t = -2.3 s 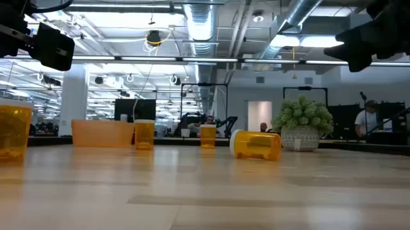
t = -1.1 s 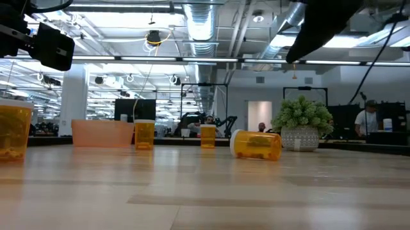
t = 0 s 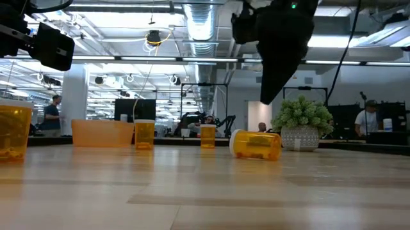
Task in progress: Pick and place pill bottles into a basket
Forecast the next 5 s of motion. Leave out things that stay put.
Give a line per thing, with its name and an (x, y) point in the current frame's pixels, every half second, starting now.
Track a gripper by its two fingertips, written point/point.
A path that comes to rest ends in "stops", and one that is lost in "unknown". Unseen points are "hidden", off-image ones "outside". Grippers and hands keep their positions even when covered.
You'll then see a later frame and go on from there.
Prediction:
amber pill bottle with white cap: (256, 145) (256, 145) (256, 145) (260, 145) (260, 145) (258, 145) (216, 94) (183, 44) (172, 22) (169, 18) (162, 17)
robot's left gripper: (56, 34)/(7, 12) (56, 34)/(7, 12) (56, 34)/(7, 12) (55, 38)/(6, 17) (56, 40)/(7, 20) (56, 40)/(7, 20) (56, 40)/(7, 20) (56, 40)/(7, 20) (56, 40)/(7, 20) (57, 28)/outside (90, 36)/(67, 16)
robot's right gripper: (264, 104)/(265, 105) (256, 116)/(260, 116) (247, 126)/(255, 128) (246, 154)/(254, 152) (247, 152)/(252, 150) (247, 151)/(250, 150) (205, 97)/(211, 102) (169, 31)/(176, 40) (163, 11)/(168, 23) (160, 6)/(165, 19) (159, 2)/(163, 15)

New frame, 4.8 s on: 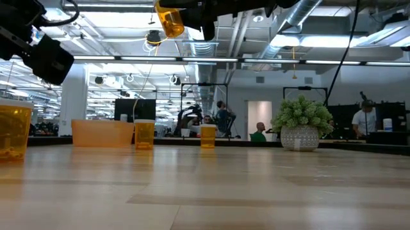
amber pill bottle with white cap: (169, 18) (151, 17) (133, 15) (122, 15) (122, 15) (123, 16) (124, 26) (122, 49) (114, 84) (106, 107) (103, 119)
robot's left gripper: (57, 44)/(14, 14) (108, 55)/(101, 43) (127, 43)/(120, 30) (132, 27)/(125, 13) (131, 23)/(126, 11) (132, 27)/(129, 18) (132, 36)/(131, 29) (123, 60)/(128, 58) (111, 91)/(119, 90) (105, 111)/(112, 111) (103, 113)/(113, 113)
robot's right gripper: (160, 5)/(164, 17) outside/(158, 2) outside/(128, 12) outside/(120, 14) outside/(120, 14) outside/(120, 14) (114, 7)/(128, 31) (173, 36)/(190, 42) (186, 41)/(202, 45) (185, 40)/(202, 44) (183, 38)/(201, 44)

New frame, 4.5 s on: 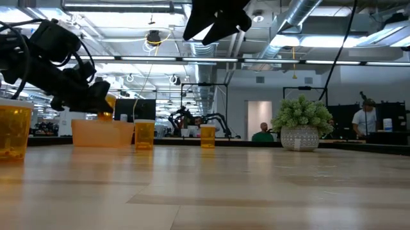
amber pill bottle with white cap: (106, 107) (103, 119) (100, 131) stops
robot's left gripper: (105, 111)/(112, 111) (103, 113)/(113, 113) (104, 111)/(115, 111) (140, 74)/(141, 66) (131, 59)/(129, 51) (95, 34)/(78, 21) (87, 18)/(63, 2) (89, 37)/(65, 25) stops
robot's right gripper: (185, 40)/(202, 44) (183, 38)/(201, 44) (183, 37)/(201, 43) (195, 48)/(211, 50) (238, 73)/(250, 77) (256, 44)/(271, 56) (253, 44)/(272, 59) (278, 48)/(292, 65) (396, 50)/(381, 71) outside outside

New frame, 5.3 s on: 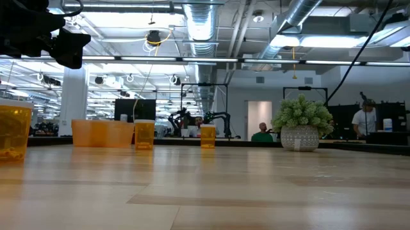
amber pill bottle with white cap: hidden hidden hidden (401, 115) (310, 98) (222, 65) (203, 41) (192, 30) (190, 31) (190, 35) (191, 36)
robot's left gripper: (89, 39)/(65, 25) (89, 39)/(65, 25) (89, 39)/(65, 26) (89, 39)/(65, 26) (89, 39)/(65, 26) (89, 39)/(65, 26) (90, 21)/(67, 4) (112, 58)/(105, 48) (148, 47)/(145, 39) (174, 42)/(171, 33) (179, 46)/(178, 38)
robot's right gripper: outside outside outside outside (292, 85)/(289, 90) (223, 47)/(224, 61) (205, 18)/(207, 37) (193, 13)/(197, 31) (187, 13)/(193, 30) (187, 18)/(193, 32) (187, 18)/(193, 32)

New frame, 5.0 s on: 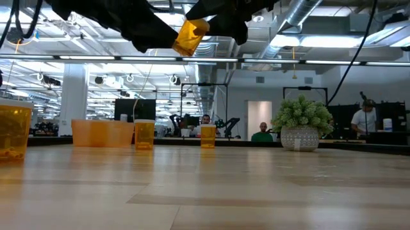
amber pill bottle with white cap: (191, 36) (189, 33) (189, 33) (191, 35) (191, 38) (168, 31) (124, 42) (107, 65) (103, 83) (101, 94) (99, 104)
robot's left gripper: (179, 46)/(178, 38) (186, 50)/(183, 39) (199, 51)/(196, 42) (193, 52)/(191, 47) (192, 54)/(191, 50) (174, 43)/(175, 40) (120, 51)/(126, 49) (105, 78)/(113, 76) (100, 94)/(109, 92) (100, 105)/(109, 104) (101, 106)/(110, 104)
robot's right gripper: (187, 18)/(193, 32) (185, 15)/(191, 29) (186, 15)/(191, 29) (186, 17)/(192, 30) (189, 21)/(195, 35) (217, 52)/(222, 63) (233, 65)/(240, 70) (230, 75)/(239, 81) (225, 70)/(235, 77) (216, 58)/(226, 66) (215, 59)/(225, 67)

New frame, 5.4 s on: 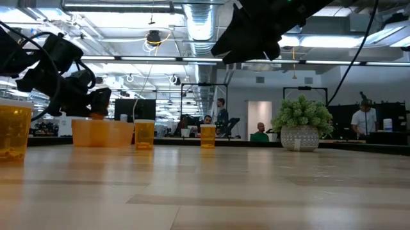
amber pill bottle with white cap: (98, 112) (95, 127) (95, 131) stops
robot's left gripper: (97, 115)/(107, 114) (97, 114)/(108, 113) (100, 108)/(112, 105) (107, 95)/(117, 90) (133, 64)/(135, 56) (123, 55)/(124, 46) (114, 53)/(113, 46) (111, 49)/(103, 41) (108, 63)/(97, 56) stops
robot's right gripper: (212, 54)/(222, 62) (212, 53)/(222, 62) (216, 59)/(225, 67) (218, 63)/(226, 68) (218, 63)/(226, 68) (217, 62)/(226, 68) (216, 62)/(225, 70) (215, 61)/(225, 71) (215, 60)/(224, 71) (230, 87)/(240, 89) (225, 100)/(237, 103)

